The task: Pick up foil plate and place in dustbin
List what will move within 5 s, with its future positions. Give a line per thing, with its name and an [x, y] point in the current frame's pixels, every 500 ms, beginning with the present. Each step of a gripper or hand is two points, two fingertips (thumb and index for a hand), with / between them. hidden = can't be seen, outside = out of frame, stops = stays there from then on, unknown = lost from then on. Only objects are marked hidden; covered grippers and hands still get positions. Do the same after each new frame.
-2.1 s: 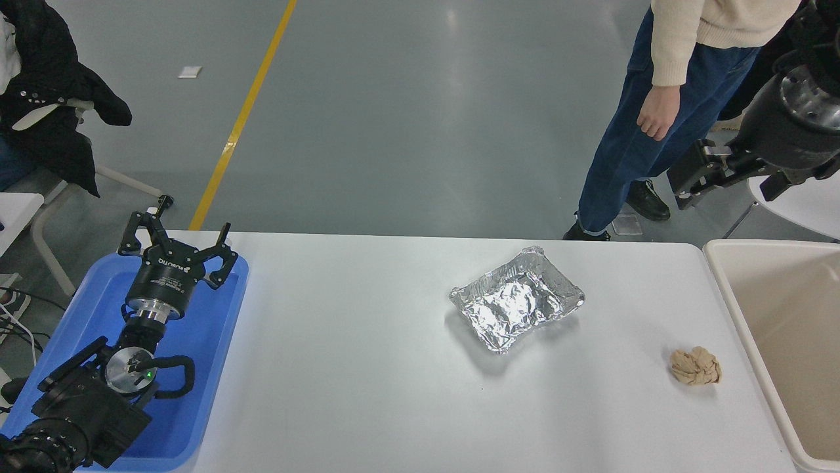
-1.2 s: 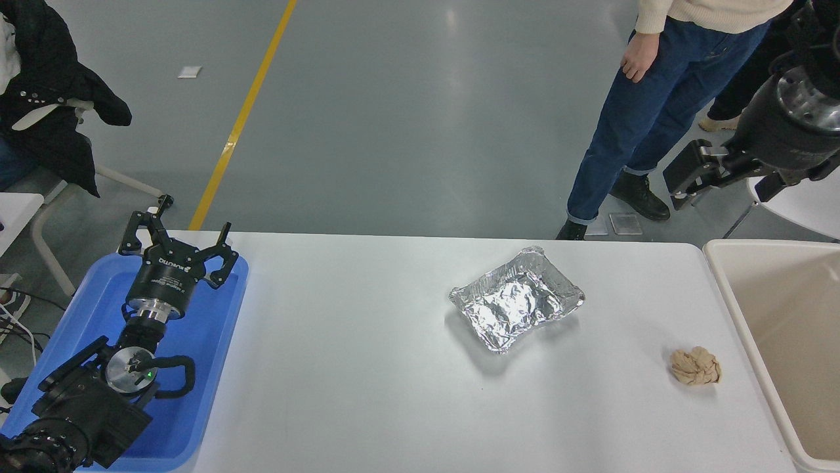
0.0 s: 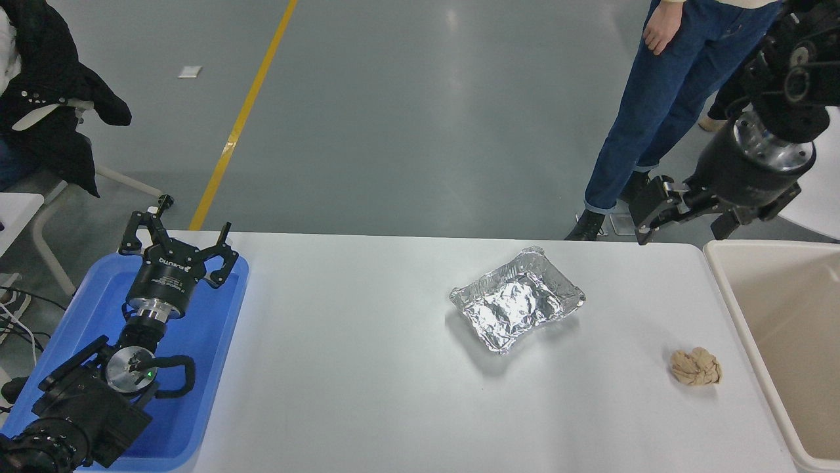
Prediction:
left hand: [644, 37]/[650, 50] [635, 31]/[640, 44] [609, 37]/[609, 49] [576, 41]/[569, 53] [550, 39]/[544, 52] [553, 28]/[546, 39] outside outside outside outside outside
robot's right gripper: [646, 236]/[717, 232] [610, 270]/[675, 272] [565, 282]/[619, 303] [529, 303]/[574, 333] [537, 314]/[578, 347] [525, 306]/[563, 341] [533, 297]/[570, 330] [537, 309]/[558, 329] [540, 326]/[543, 329] [532, 328]/[532, 328] [544, 308]/[544, 308]

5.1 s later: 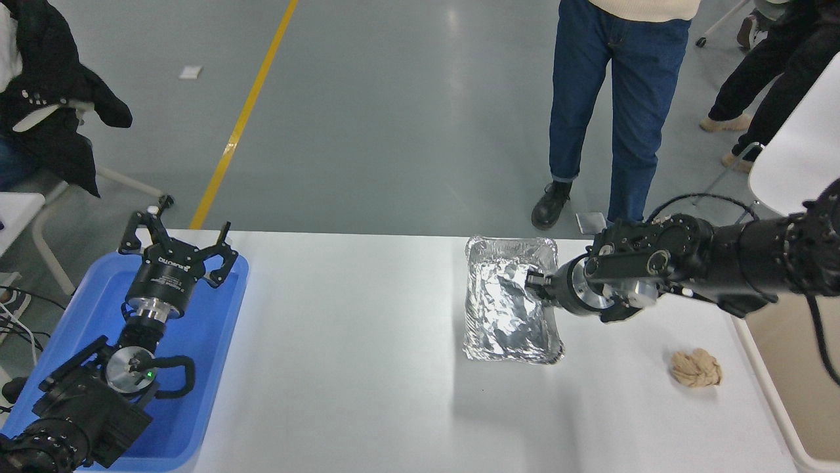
aluminium foil plate: [512, 300] [562, 277] [619, 231] [692, 182] [827, 221] [839, 253] [839, 301] [832, 322] [825, 322] [823, 319] hidden
robot's right gripper: [552, 303]/[552, 303] [603, 264]/[603, 264] [662, 205]/[662, 205] [729, 168]/[729, 168] outside outside outside outside outside outside outside

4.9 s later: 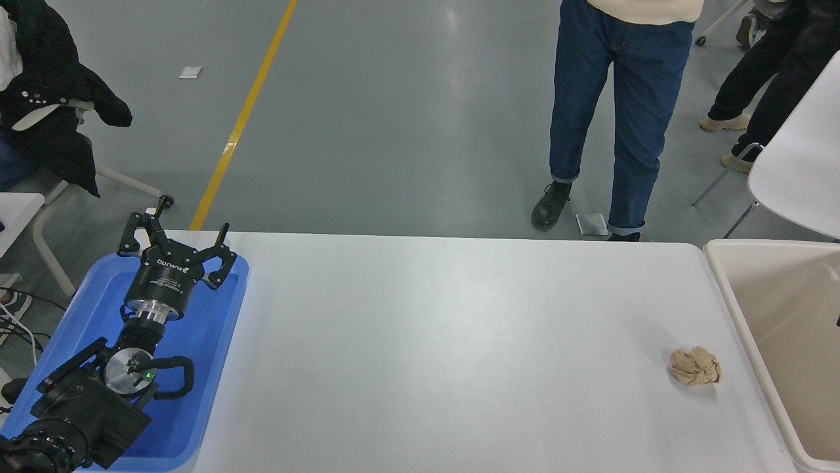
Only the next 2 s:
right hand: outside [698, 59]/[706, 62] [673, 61]/[679, 68] [716, 88]/[723, 94] outside
robot's right gripper: outside outside outside [764, 330]/[835, 349] [701, 267]/[774, 276]

